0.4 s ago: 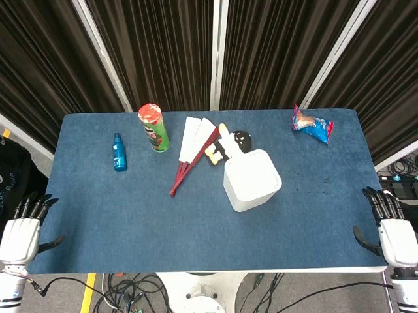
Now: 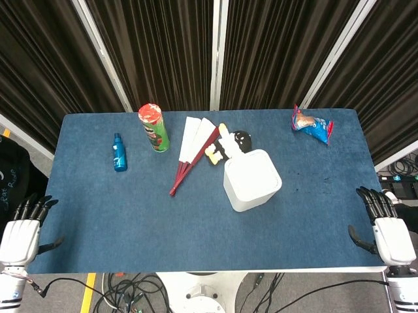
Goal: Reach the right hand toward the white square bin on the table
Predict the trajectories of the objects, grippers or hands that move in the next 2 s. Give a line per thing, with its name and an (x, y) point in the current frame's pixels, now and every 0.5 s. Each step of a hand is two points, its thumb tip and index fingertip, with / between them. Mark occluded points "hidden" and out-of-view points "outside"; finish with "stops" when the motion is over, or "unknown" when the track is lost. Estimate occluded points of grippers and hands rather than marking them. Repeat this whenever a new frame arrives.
right robot hand: (349, 226)/(357, 189) (321, 213)/(319, 175) (291, 207)/(283, 182) (275, 203)/(265, 183) (279, 202)/(268, 179)

